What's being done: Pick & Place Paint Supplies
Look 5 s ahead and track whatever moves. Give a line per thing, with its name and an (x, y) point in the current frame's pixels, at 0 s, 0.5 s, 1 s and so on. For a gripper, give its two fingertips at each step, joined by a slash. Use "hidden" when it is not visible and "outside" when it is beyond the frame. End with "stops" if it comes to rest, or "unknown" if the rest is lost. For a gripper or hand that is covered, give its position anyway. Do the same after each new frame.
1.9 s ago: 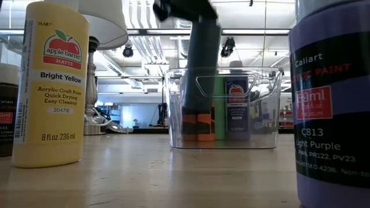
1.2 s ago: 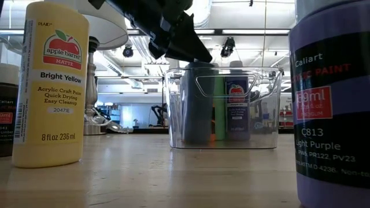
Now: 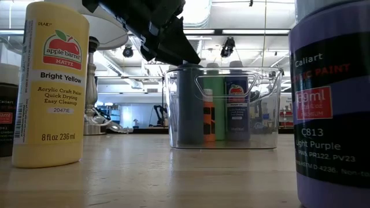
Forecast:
left gripper: (182, 63)/(199, 61) (182, 52)/(195, 49) outside outside outside outside outside outside outside outside outside
right gripper: outside outside outside (283, 16)/(318, 17) outside outside outside outside (282, 7)/(358, 3) (282, 18)/(364, 12) (277, 17)/(367, 9)

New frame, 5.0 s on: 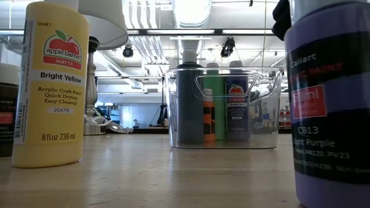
small light purple paint bottle: (336, 98) (330, 97) (327, 75) hidden hidden hidden (224, 115) stops
right gripper: (277, 17)/(367, 9) (275, 18)/(360, 6) (272, 6)/(353, 0) outside outside outside (220, 91)/(232, 91) (216, 94)/(231, 93) (212, 64)/(226, 61) (209, 26)/(219, 19) outside

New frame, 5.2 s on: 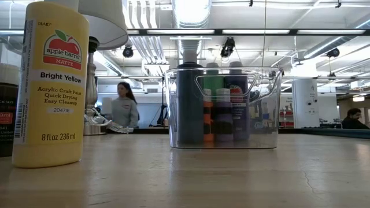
yellow paint bottle: (52, 81) (52, 81) (52, 81) (52, 81) (52, 81) (53, 81) (55, 80) (68, 77) (115, 45) (169, 40) (216, 63)
right gripper: outside outside outside (69, 0)/(79, 11) (62, 0)/(73, 9) (57, 0)/(70, 11) (52, 1)/(67, 11) (64, 1)/(78, 5) outside outside (223, 26)/(231, 27)

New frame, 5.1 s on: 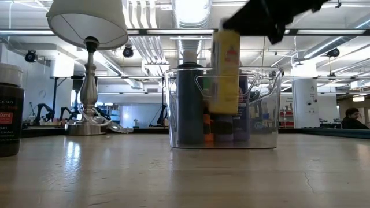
yellow paint bottle: (225, 68) (222, 96) (219, 98) stops
right gripper: (223, 26)/(231, 27) (217, 56)/(226, 56) (216, 49)/(224, 51) (232, 8)/(233, 22) (253, 4)/(251, 14) (273, 1)/(269, 6) stops

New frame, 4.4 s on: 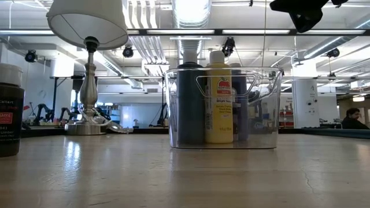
red paint bottle: hidden hidden hidden hidden (8, 78) (22, 70) (36, 62) (84, 49) (159, 31) (191, 21) (206, 17)
small burnt umber paint bottle: (6, 110) (6, 110) (6, 110) hidden hidden hidden hidden (13, 112) stops
left gripper: outside outside outside outside outside outside outside (104, 4)/(117, 17) (170, 0)/(171, 9) (200, 0)/(196, 5) (214, 0)/(207, 2)
right gripper: (275, 0)/(270, 6) (275, 0)/(270, 7) (275, 0)/(269, 7) (275, 0)/(269, 7) (275, 0)/(269, 7) (272, 0)/(267, 4) (269, 0)/(265, 2) (267, 0)/(263, 0) outside outside outside

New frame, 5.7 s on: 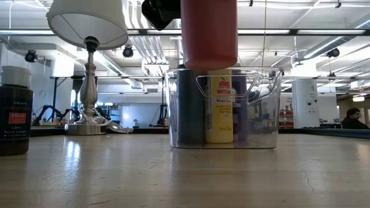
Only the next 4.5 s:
red paint bottle: (209, 20) (210, 21) (217, 23) (232, 17) (245, 15) (252, 37) (251, 66) (249, 86) (245, 98) (245, 98)
left gripper: (216, 0)/(209, 7) (215, 0)/(209, 8) (198, 0)/(199, 14) (173, 0)/(184, 18) outside outside outside outside outside outside
right gripper: outside outside outside outside outside outside (245, 24)/(253, 25) (242, 44)/(251, 45) (235, 51)/(243, 53) (240, 25)/(242, 35)

